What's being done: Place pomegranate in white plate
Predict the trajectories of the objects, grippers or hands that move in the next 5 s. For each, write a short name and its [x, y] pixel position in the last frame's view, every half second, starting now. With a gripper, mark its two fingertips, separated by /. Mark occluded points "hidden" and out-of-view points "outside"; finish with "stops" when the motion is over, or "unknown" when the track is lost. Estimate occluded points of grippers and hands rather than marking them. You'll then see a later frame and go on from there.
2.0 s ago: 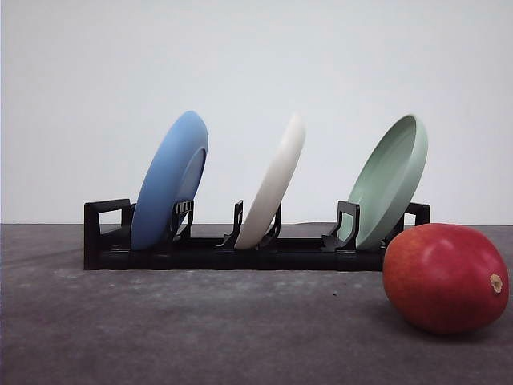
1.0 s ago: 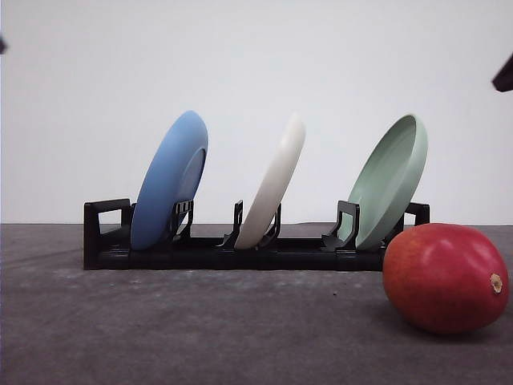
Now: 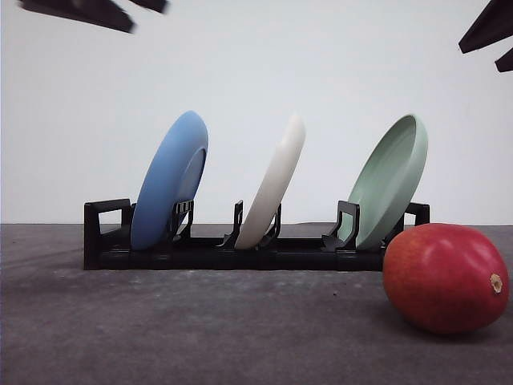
white plate: [271, 181] [271, 181] [270, 178] [269, 173] [268, 168] [251, 112] [214, 100] [174, 144] [188, 233] [209, 288] [216, 304]
robot's left gripper: [147, 27]/[167, 13] [253, 95]/[279, 91] [287, 163]/[315, 164] [300, 170]/[304, 170] [298, 144]/[299, 144] [283, 59]/[284, 59] [236, 12]/[237, 11] [211, 113]/[212, 113] [198, 278]/[198, 279] [231, 320]/[230, 326] [264, 289]/[262, 339]

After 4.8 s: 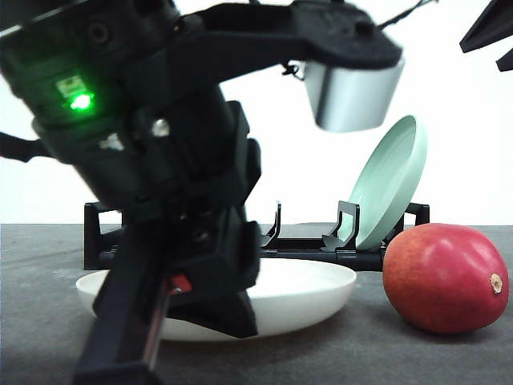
white plate: [216, 299] [216, 310] stops
red pomegranate: [446, 278] [446, 278] [446, 278] [446, 278] [446, 278] [446, 278] [446, 278] [444, 279] [378, 207] [255, 206] [227, 238]
robot's left gripper: [258, 298]/[256, 335] [248, 281]/[243, 357] [140, 144]/[167, 140] [34, 85]/[72, 71] [4, 96]/[44, 83] stops
robot's right gripper: [465, 38]/[492, 55] [465, 38]/[492, 55] [465, 38]/[492, 55] [468, 55]/[503, 80] [473, 81]/outside [404, 187]/[475, 201] [387, 267]/[460, 278] [397, 287]/[453, 297] [318, 207]/[364, 221] [191, 190]/[239, 205] [182, 273]/[234, 279]

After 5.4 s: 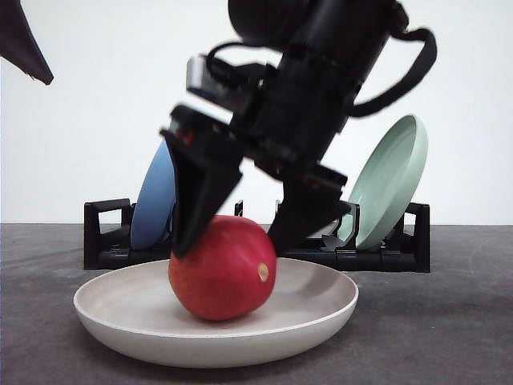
robot's left gripper: [5, 97]/[44, 85] [6, 97]/[43, 85] [2, 102]/[39, 90] [17, 99]/[18, 99] [12, 105]/[13, 105] outside outside outside stops
robot's right gripper: [166, 258]/[235, 269] [222, 158]/[280, 180] [381, 157]/[431, 179] [444, 165]/[446, 166] [442, 158]/[444, 158] [442, 158]/[444, 158] [442, 158]/[444, 158] [442, 158]/[444, 158] [442, 158]/[444, 158] [446, 153]/[448, 154] outside

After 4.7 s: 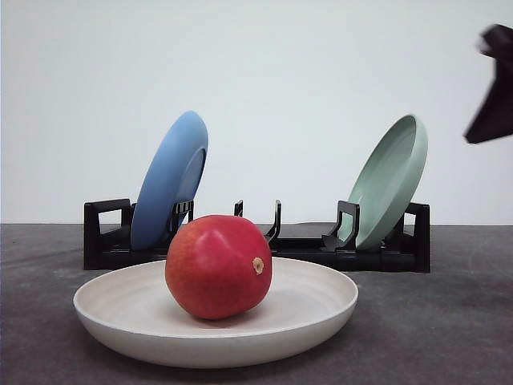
robot's right gripper: [479, 140]/[481, 141] outside outside stops

